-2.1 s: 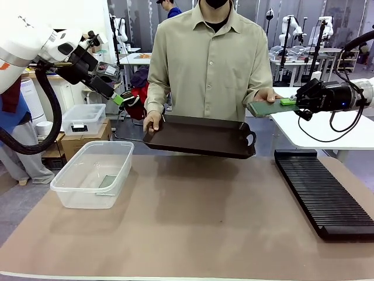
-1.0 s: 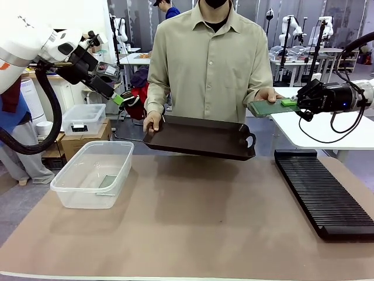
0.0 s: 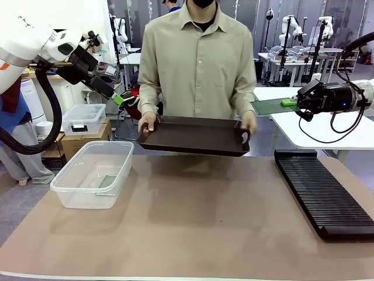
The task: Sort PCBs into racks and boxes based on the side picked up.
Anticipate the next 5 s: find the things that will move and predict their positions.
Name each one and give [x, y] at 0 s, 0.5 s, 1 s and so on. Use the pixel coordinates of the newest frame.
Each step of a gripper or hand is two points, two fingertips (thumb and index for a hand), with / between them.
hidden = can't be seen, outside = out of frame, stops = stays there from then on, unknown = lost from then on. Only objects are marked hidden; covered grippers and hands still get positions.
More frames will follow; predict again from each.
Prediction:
green circuit board: [275, 106] [282, 104] [288, 102] [295, 104] [305, 112] [313, 120] [318, 128] [325, 140] [325, 142] [322, 151] [320, 161]
dark brown tray: [194, 136] [198, 135] [202, 134] [204, 134] stops
hand on the left: [151, 131]/[139, 132] [154, 130]/[143, 131] [158, 129]/[147, 130] [160, 129]/[149, 130] stops
hand on the right: [244, 128]/[252, 133] [246, 126]/[254, 132] [249, 124]/[257, 131] [250, 123]/[258, 130] [251, 124]/[259, 131] stops
robot's right gripper: [283, 105]/[283, 104] [283, 105]/[283, 104] [284, 104]/[285, 103] [310, 99]/[311, 99] [319, 114]/[319, 114] [320, 116]/[320, 116] [323, 123]/[323, 123] [332, 137]/[332, 138] [332, 140]/[333, 140] [328, 148]/[328, 148] [327, 160]/[327, 160]

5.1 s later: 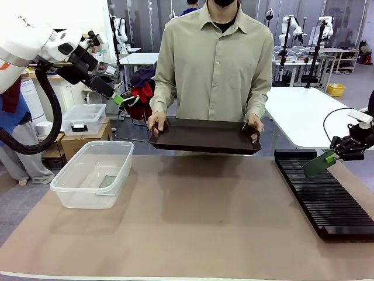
green circuit board: [320, 163] [316, 164] [312, 165] [310, 165] [310, 164] [310, 166] [311, 166] [312, 168] [313, 171] stops
robot's right gripper: [326, 161]/[326, 161] [321, 162]/[322, 162] [318, 160]/[318, 161] [317, 162]/[317, 162] [317, 162]/[317, 162] [317, 163]/[317, 164] [317, 164]/[317, 164] [317, 165]/[319, 167] [314, 165]/[324, 173] [315, 160]/[328, 171] [319, 151]/[333, 161]

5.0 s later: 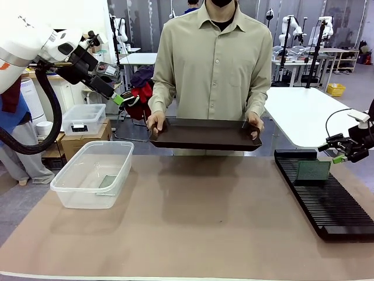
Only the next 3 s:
robot's right gripper: [319, 151]/[333, 161] [319, 152]/[333, 162] [321, 141]/[334, 152] [324, 125]/[331, 132] [334, 111]/[338, 117] [340, 104]/[343, 111] [341, 104]/[344, 112]

